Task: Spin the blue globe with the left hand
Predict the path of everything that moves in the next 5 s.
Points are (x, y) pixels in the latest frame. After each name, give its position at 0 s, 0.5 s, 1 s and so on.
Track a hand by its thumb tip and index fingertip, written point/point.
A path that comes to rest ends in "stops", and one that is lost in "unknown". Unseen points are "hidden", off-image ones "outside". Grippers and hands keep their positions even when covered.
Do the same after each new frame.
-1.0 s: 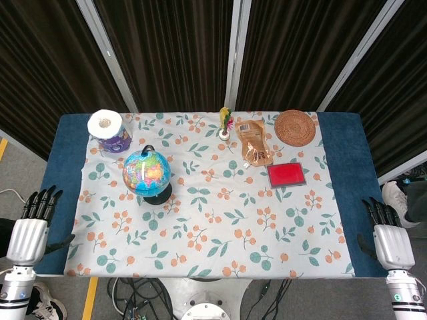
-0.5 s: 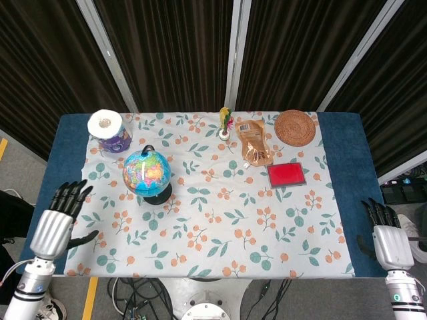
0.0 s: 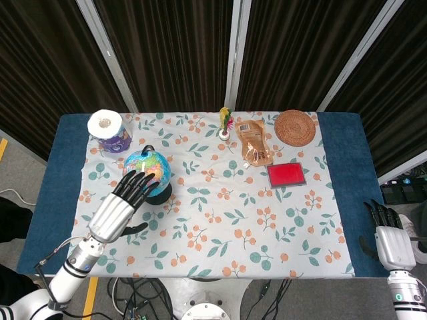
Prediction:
left robot hand: (147, 224)/(159, 183) (150, 215)/(163, 175) (145, 216)/(157, 175) (135, 217)/(145, 175) (125, 215)/(129, 171) (125, 212)/(128, 168) (152, 218)/(164, 176) (151, 216)/(162, 174) (140, 215)/(148, 172) (126, 213)/(130, 169) (127, 212)/(130, 168)

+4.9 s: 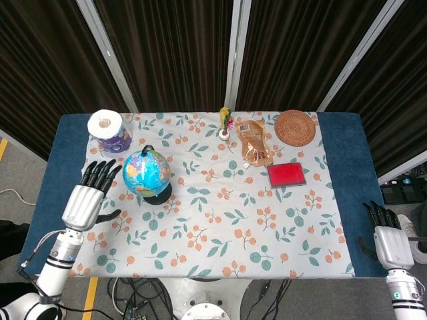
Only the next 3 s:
blue globe on black stand: (148, 175) (148, 175) (146, 175) (148, 175) (139, 179) (147, 175) (151, 173)
left robot hand: (121, 211)/(121, 166) (151, 217)/(163, 176) (145, 215)/(155, 173) (133, 213)/(138, 169) (109, 209)/(107, 165) (90, 217)/(83, 173) (78, 222)/(68, 178)

